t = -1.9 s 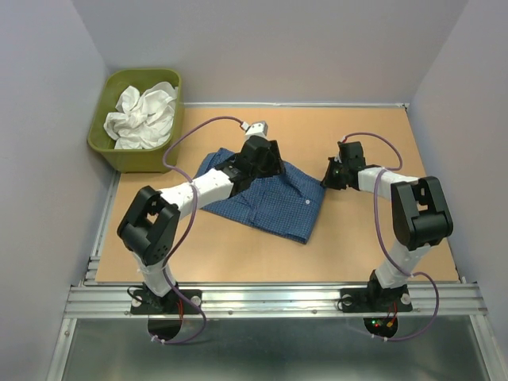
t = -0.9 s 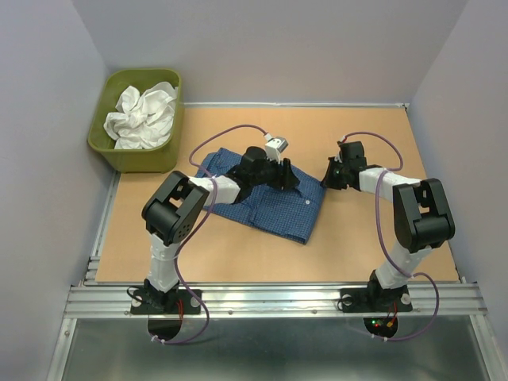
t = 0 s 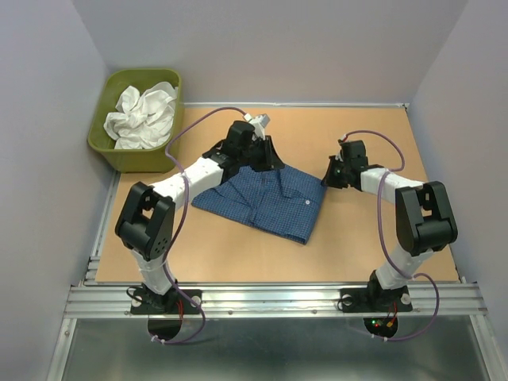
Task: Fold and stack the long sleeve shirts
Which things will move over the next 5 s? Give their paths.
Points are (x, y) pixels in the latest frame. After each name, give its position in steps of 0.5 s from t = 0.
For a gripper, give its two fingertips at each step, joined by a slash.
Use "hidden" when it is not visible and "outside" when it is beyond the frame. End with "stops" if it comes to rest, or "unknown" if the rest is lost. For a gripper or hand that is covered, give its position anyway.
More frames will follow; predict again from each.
robot's left gripper: (281, 166)/(284, 166) (270, 171)/(280, 170) (283, 176)/(291, 174) (290, 182)/(300, 179) (298, 183)/(300, 182) (288, 178)/(288, 178) (252, 181)/(271, 176) (244, 199)/(265, 194) (247, 201)/(267, 196) stops
robot's right gripper: (321, 183)/(321, 183) (321, 183)/(321, 183) (321, 183)/(321, 183) (321, 183)/(321, 183) (321, 183)/(321, 183) (321, 183)/(321, 183) (298, 171)/(316, 166) (284, 196)/(303, 180) (297, 191)/(315, 178) (304, 184)/(324, 175) (303, 168)/(324, 162)

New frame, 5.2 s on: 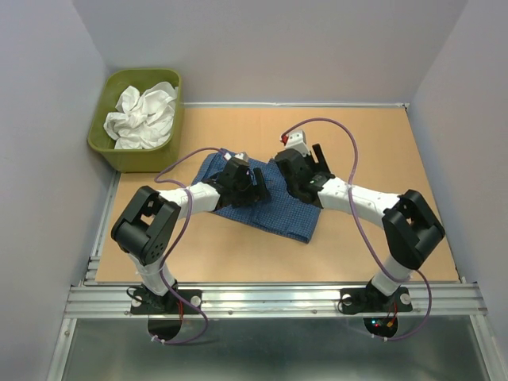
blue checked long sleeve shirt: (262, 195) (262, 195) (262, 195) (257, 194) (253, 192) (249, 191) (247, 191) (245, 189) (248, 191) stops
robot's left gripper: (251, 202)/(270, 197) (248, 196)/(267, 190) (236, 184)/(256, 179) (275, 178)/(292, 176) (256, 192)/(267, 188) (276, 177)/(291, 175) (273, 195)/(275, 195) (267, 192)/(269, 191) stops
robot's right gripper: (305, 166)/(325, 160) (290, 169)/(300, 165) (296, 170)/(303, 168) (307, 181)/(309, 182) (299, 190)/(303, 191) (304, 173)/(308, 175) (303, 188)/(305, 190) (294, 181)/(296, 182) (273, 220)/(275, 222) (277, 220)/(280, 222) (276, 244)/(278, 245)

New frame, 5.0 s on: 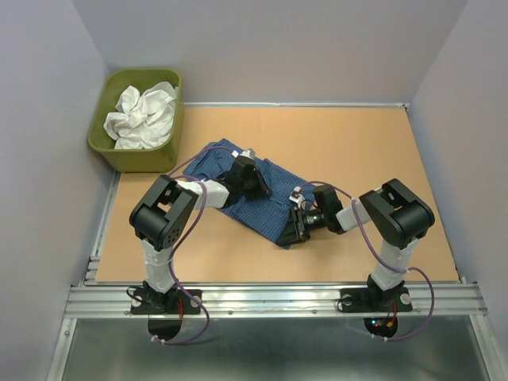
blue checked long sleeve shirt: (249, 192) (246, 191) (246, 191) (245, 191) (245, 191) (246, 191) (248, 190) (248, 190) (249, 191) (254, 193) (259, 194)
robot's left gripper: (268, 192)/(270, 192) (259, 185)/(272, 182) (250, 205)/(253, 204) (243, 212)/(245, 210) (268, 161)/(270, 159) (265, 173)/(268, 171) (264, 153)/(288, 154) (278, 226)/(296, 239) (283, 237)/(286, 239) (294, 236)/(294, 236) (313, 233)/(314, 234)
robot's right gripper: (277, 244)/(279, 245) (282, 221)/(285, 221) (290, 190)/(293, 192) (303, 189)/(305, 192) (297, 173)/(299, 175) (307, 182)/(308, 185) (316, 166)/(327, 176) (330, 187)/(346, 199) (324, 205)/(338, 218) (313, 205)/(321, 220) (299, 206)/(302, 213)

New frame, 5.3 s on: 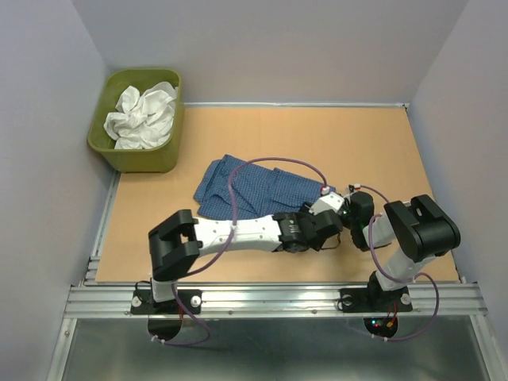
blue checked long sleeve shirt: (263, 195) (271, 200) (287, 193) (299, 188) (295, 190) (287, 193) (280, 195) stops
robot's left gripper: (303, 227)/(317, 236) (229, 185)/(252, 185) (223, 204)/(239, 199) (246, 209)/(258, 203) (257, 210)/(258, 209) (258, 210)/(258, 210) (257, 213)/(257, 213) (256, 214)/(256, 214) (244, 208)/(247, 205) (249, 165)/(253, 163) (254, 186)/(254, 186)
robot's right gripper: (303, 210)/(304, 211) (310, 199)/(312, 199) (332, 171)/(334, 171) (331, 159)/(333, 158) (323, 159)/(324, 158) (293, 177)/(294, 175) (274, 195)/(281, 187) (258, 199)/(270, 189) (263, 185)/(277, 179) (258, 206)/(266, 204) (270, 231)/(272, 232)

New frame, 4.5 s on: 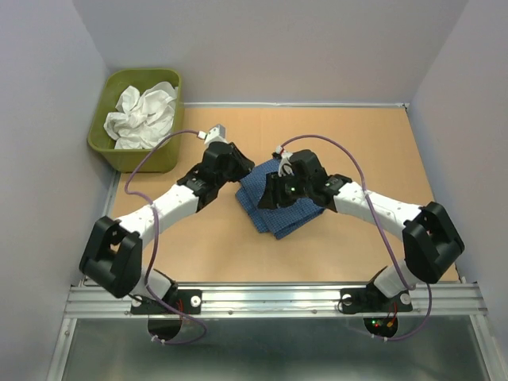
robot's left gripper: (249, 165)/(253, 163) (254, 186)/(254, 186) (254, 193)/(254, 193) (254, 193)/(254, 193) (253, 194)/(253, 194) (253, 194)/(253, 194) (252, 196)/(252, 196) (251, 198)/(251, 198) (251, 199)/(251, 199) (250, 199)/(250, 199) (250, 193)/(251, 193)
robot's right gripper: (258, 206)/(266, 204) (270, 232)/(272, 232) (277, 225)/(279, 225) (298, 204)/(300, 205) (315, 198)/(316, 199) (314, 191)/(315, 193) (315, 169)/(318, 171) (306, 196)/(307, 197) (305, 184)/(305, 185) (272, 217)/(272, 218) (281, 225)/(282, 226)

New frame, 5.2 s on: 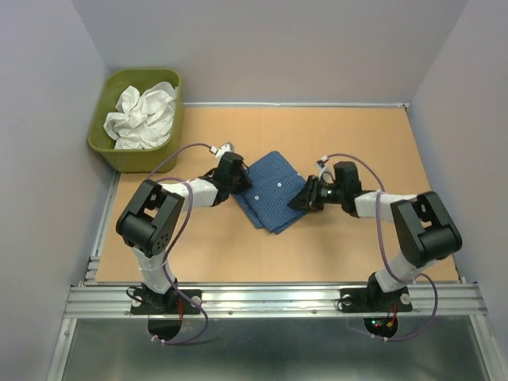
robot's left gripper: (248, 184)/(251, 182) (241, 185)/(260, 178) (245, 193)/(254, 191) (236, 164)/(255, 163) (235, 180)/(251, 175) (235, 197)/(240, 194) (215, 184)/(226, 180) (248, 183)/(265, 183) (291, 210)/(299, 215) (288, 213)/(299, 224) (289, 202)/(303, 219)
robot's right gripper: (288, 206)/(291, 207) (307, 183)/(315, 186) (304, 211)/(304, 211) (270, 229)/(281, 230) (306, 175)/(317, 179) (303, 191)/(303, 191) (295, 204)/(304, 207) (302, 171)/(306, 173) (298, 173)/(298, 173) (299, 164)/(306, 168) (317, 156)/(333, 167)

